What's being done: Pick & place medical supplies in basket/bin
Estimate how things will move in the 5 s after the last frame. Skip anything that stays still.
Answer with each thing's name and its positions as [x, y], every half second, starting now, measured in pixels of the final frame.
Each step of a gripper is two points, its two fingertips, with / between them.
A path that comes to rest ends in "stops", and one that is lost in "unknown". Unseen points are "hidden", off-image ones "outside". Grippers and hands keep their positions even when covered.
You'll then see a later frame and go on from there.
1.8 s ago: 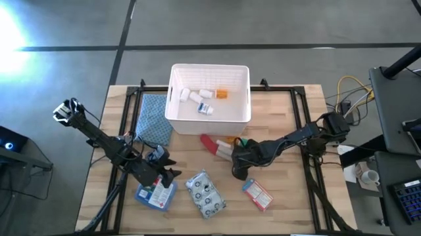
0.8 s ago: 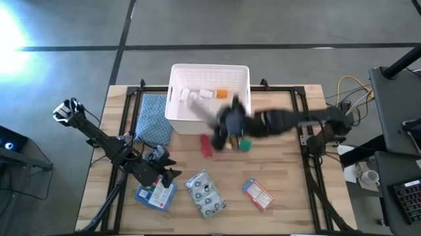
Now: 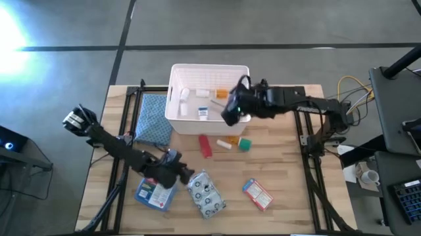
red bandage roll: [206, 146] [206, 146] [204, 146] [198, 147] [178, 155] [169, 110] [183, 107] [198, 103] [203, 102] stops
robot's left gripper: [188, 165]/[195, 170] [200, 150]/[208, 152] [198, 146]/[208, 149] [192, 149]/[197, 153] [175, 163]/[177, 164] [169, 118]/[171, 119] [182, 85]/[190, 91] [187, 102]/[194, 111] [183, 128]/[190, 137] [181, 133]/[189, 140] [181, 132]/[189, 139]
robot's right gripper: [228, 106]/[242, 96] [251, 122]/[267, 115] [260, 129]/[276, 124] [259, 128]/[275, 122] [255, 129]/[270, 123] [252, 138]/[265, 128] [264, 162]/[272, 149] [254, 162]/[260, 148] [248, 154]/[250, 140] [243, 153]/[246, 139] [244, 152]/[249, 139]

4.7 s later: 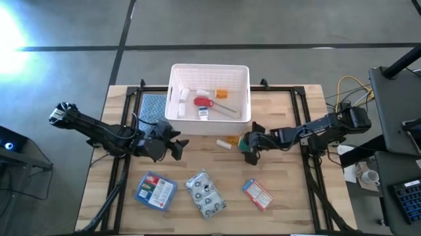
green bandage roll: [245, 144] [245, 144] [237, 143] [228, 142] [226, 114] [226, 100] [224, 116] stops
orange bandage roll: [233, 140] [233, 140] hidden hidden [224, 140] stops
robot's left gripper: [181, 133]/[189, 140] [181, 132]/[189, 139] [181, 132]/[189, 139] [181, 132]/[189, 139] [182, 135]/[190, 141] [185, 143]/[192, 149] [189, 147]/[196, 153] [190, 152]/[197, 159] [189, 162]/[195, 170] [185, 160]/[191, 168] [180, 160]/[188, 166]
robot's right gripper: [241, 152]/[245, 140] [244, 152]/[249, 140] [242, 151]/[246, 141] [231, 153]/[233, 149] [217, 104]/[221, 99] [222, 101]/[230, 91] [239, 139]/[245, 126] [254, 185]/[261, 172] [230, 168]/[236, 157] [225, 162]/[228, 152] [222, 156]/[225, 148]

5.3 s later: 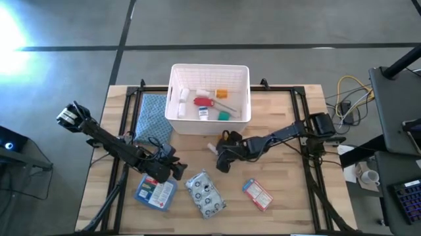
thin white gauze roll: [213, 149] [210, 151] [208, 151] [208, 152] [208, 152] [208, 146] [206, 129] [205, 113] [209, 112] [214, 114] [216, 115]
robot's left gripper: [181, 160]/[188, 166] [181, 160]/[188, 166] [181, 161]/[188, 166] [182, 161]/[189, 167] [182, 161]/[189, 167] [182, 161]/[189, 167] [182, 161]/[189, 167] [188, 166]/[193, 173] [188, 171]/[192, 179] [187, 168]/[192, 176] [190, 155]/[196, 161]
robot's right gripper: [218, 155]/[221, 147] [211, 156]/[214, 148] [205, 154]/[207, 149] [204, 153]/[206, 150] [206, 160]/[211, 150] [205, 162]/[208, 152] [205, 160]/[206, 157] [201, 128]/[203, 125] [218, 93]/[227, 86] [220, 126]/[228, 115] [236, 159]/[244, 151]

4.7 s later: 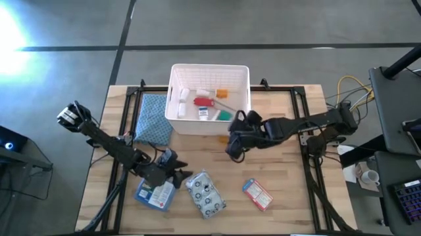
orange bandage roll: [225, 140] [225, 140] [225, 140] [225, 140] [225, 140] hidden hidden hidden hidden hidden [209, 90]
robot's left gripper: [188, 166]/[193, 173] [191, 148]/[198, 154] [188, 157]/[195, 163] [187, 159]/[194, 165] [187, 159]/[193, 165] [187, 159]/[193, 165] [187, 159]/[193, 165] [187, 160]/[193, 166] stops
robot's right gripper: [229, 137]/[236, 126] [237, 154]/[247, 150] [224, 158]/[228, 148] [226, 155]/[229, 145] [222, 148]/[224, 138] [223, 150]/[226, 141] [220, 157]/[223, 149] [211, 154]/[214, 148] [197, 143]/[200, 137] [209, 88]/[214, 81] [214, 89]/[225, 76]

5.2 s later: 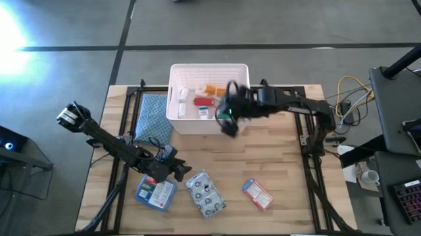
red, white and blue box: [258, 195] [258, 195] hidden [249, 188] [227, 176] [213, 169] [210, 170] [204, 172] [202, 173] [202, 171] [208, 147]
grey patterned pouch: [205, 195] [205, 195] [205, 195] [205, 195] [205, 195] [205, 195] [204, 196] [199, 200] stops
robot's left gripper: [186, 163]/[192, 168] [186, 163]/[192, 169] [181, 177]/[185, 185] [183, 178]/[187, 185] [189, 171]/[193, 176] [199, 177]/[206, 182] [198, 168]/[207, 172] [195, 169]/[203, 173] [196, 170]/[203, 173] [196, 170]/[204, 173] [198, 157]/[204, 159]
robot's right gripper: [224, 119]/[230, 103] [249, 183]/[254, 168] [261, 211]/[269, 199] [258, 203]/[267, 194] [233, 190]/[241, 184] [223, 173]/[232, 167] [213, 175]/[222, 169] [204, 183]/[212, 176] [208, 179]/[210, 177] [208, 177]/[208, 177] [214, 157]/[214, 157]

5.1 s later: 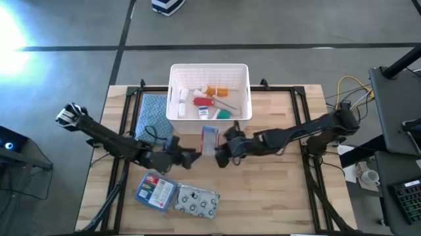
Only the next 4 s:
red, white and blue box: [210, 141] [220, 91] [222, 95] [228, 94] stops
grey patterned pouch: [197, 201] [197, 201] [197, 201] [197, 201] [197, 201] [198, 201] [200, 199] [205, 195] [205, 192]
blue first aid kit: [156, 191] [156, 191] [156, 191] [156, 191] [156, 191] [157, 190] [157, 186] [158, 182] [157, 182]
robot's left gripper: [196, 151]/[202, 153] [193, 142]/[198, 147] [183, 159]/[188, 163] [179, 189]/[184, 195] [182, 217]/[186, 226] [184, 224]/[190, 232] [187, 208]/[194, 213] [193, 198]/[201, 204] [195, 195]/[202, 200]
robot's right gripper: [215, 150]/[215, 150] [225, 102]/[225, 102] [223, 99]/[229, 95] [218, 145]/[218, 134] [214, 178]/[215, 168] [206, 194]/[206, 185] [204, 192]/[204, 184] [207, 196]/[208, 190] [204, 194]/[204, 189]

